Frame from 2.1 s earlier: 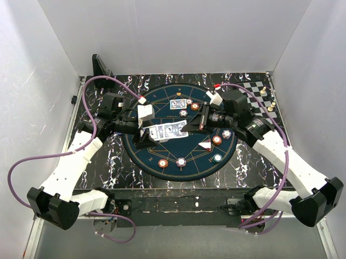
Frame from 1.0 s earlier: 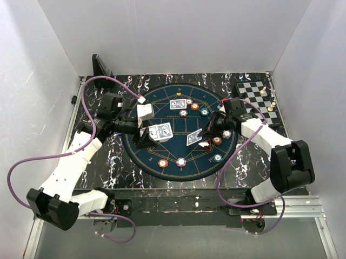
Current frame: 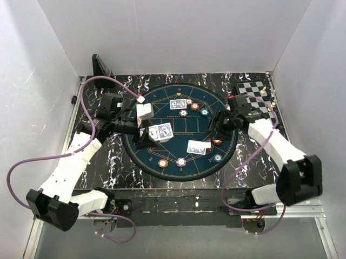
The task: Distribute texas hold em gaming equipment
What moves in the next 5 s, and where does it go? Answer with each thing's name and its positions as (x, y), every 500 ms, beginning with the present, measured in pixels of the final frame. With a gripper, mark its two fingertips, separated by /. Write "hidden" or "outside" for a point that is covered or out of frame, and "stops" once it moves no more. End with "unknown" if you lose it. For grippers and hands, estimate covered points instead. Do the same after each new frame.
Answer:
blue-backed playing card: (161, 132) (161, 131) (161, 131) (161, 131) (163, 131) (169, 130) (174, 129) (185, 122) (184, 109) (164, 107) hidden
right gripper: (208, 130)/(214, 139) (180, 119)/(192, 126) (166, 125)/(178, 131) (159, 129)/(169, 133) (163, 129)/(165, 131) (169, 129)/(170, 131) (178, 129)/(179, 130) (190, 121)/(191, 123) (189, 107)/(190, 109) (164, 106)/(165, 108) (150, 111)/(153, 115)

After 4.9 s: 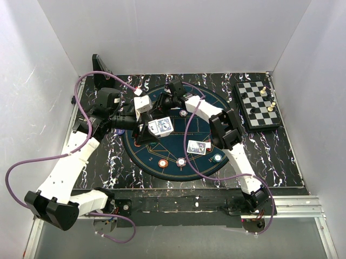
blue-backed playing card: (161, 126) (161, 127) (161, 127) (161, 127) (161, 127) (162, 127) (162, 127) (162, 127) (165, 127) (170, 126) (181, 123)
right gripper: (151, 112)/(152, 114) (157, 108)/(164, 115) (170, 107)/(181, 114) (182, 115)/(194, 122) (179, 113)/(190, 121) (166, 119)/(177, 125) (157, 126)/(168, 131) (160, 126)/(162, 128) (165, 123)/(166, 125) (170, 123)/(171, 125) (184, 119)/(185, 120)

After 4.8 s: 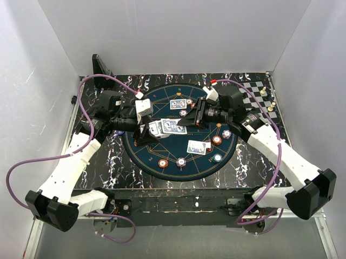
blue-backed playing card: (174, 126) (193, 116) (189, 94) (186, 95) (183, 98) stops
blue-backed playing card: (161, 127) (161, 127) (162, 127) (161, 128) (161, 128) (162, 128) (162, 128) (162, 128) (162, 129) (166, 129) (171, 128)
right gripper: (177, 123)/(178, 125) (197, 111)/(198, 112) (193, 89)/(194, 90) (191, 91)/(192, 92) (187, 89)/(196, 100) (185, 91)/(198, 101) (171, 111)/(182, 118) (159, 127)/(169, 131) (161, 128)/(164, 130) (164, 127)/(165, 129) (170, 126)/(171, 128)

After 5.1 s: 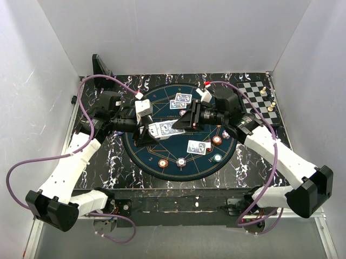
blue-backed playing card: (172, 128) (181, 127) (196, 139) (201, 170) stops
right gripper: (171, 126)/(172, 128) (182, 126)/(183, 127) (200, 132)/(201, 134) (200, 135)/(201, 137) (196, 134)/(199, 136) (194, 135)/(199, 137) (196, 143)/(207, 146) (186, 120)/(199, 125) (167, 127)/(178, 132) (162, 126)/(174, 132) (158, 126)/(169, 132)

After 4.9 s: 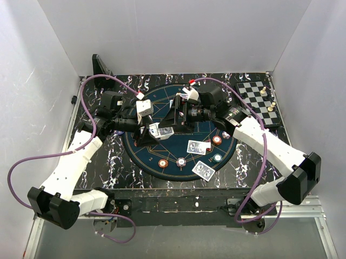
deck of blue-backed cards: (161, 131) (161, 131) (161, 131) (161, 131) (161, 131) (159, 131) (157, 131) (154, 133) (151, 135) (149, 136) (148, 136)
blue-backed black-suit playing card: (162, 129) (162, 130) (166, 129) (167, 128) (171, 126) (176, 120) (181, 112) hidden hidden hidden hidden
blue-backed playing card: hidden hidden (161, 129) (161, 129) (161, 129) (159, 130) (157, 130) (154, 132) (151, 134) (149, 135) (148, 135)
left gripper: (159, 142)/(155, 126) (159, 142)/(155, 126) (159, 142)/(155, 126) (159, 142)/(155, 126) (159, 142)/(155, 126) (158, 143)/(154, 127) (155, 143)/(152, 127) (152, 145)/(148, 129) (149, 147)/(145, 131) stops
right gripper: (158, 126)/(170, 132) (159, 128)/(164, 131) (168, 127)/(169, 129) (173, 126)/(174, 128) (179, 124)/(180, 126) (184, 117)/(185, 118) (185, 107)/(186, 108) (173, 109)/(175, 110) (154, 120)/(156, 121) (144, 131)/(146, 132) (145, 131)/(148, 133)

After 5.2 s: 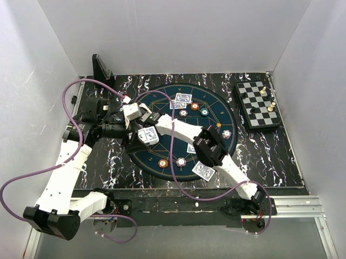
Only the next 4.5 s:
blue-backed playing card: (148, 135) (148, 134) (148, 133) (148, 132) (148, 132) (149, 133) (149, 131) (150, 129) (152, 128) (156, 126)
left gripper: (149, 148)/(143, 132) (149, 147)/(143, 131) (149, 146)/(143, 129) (149, 146)/(143, 129) (149, 146)/(143, 129) (149, 146)/(144, 129) (149, 144)/(144, 127) (150, 141)/(144, 125) stops
right gripper: (146, 129)/(149, 131) (153, 131)/(158, 134) (163, 132)/(167, 138) (166, 129)/(171, 133) (167, 125)/(174, 125) (171, 112)/(182, 116) (161, 119)/(173, 123) (151, 126)/(163, 131) (151, 127)/(159, 130) (155, 126)/(157, 128)

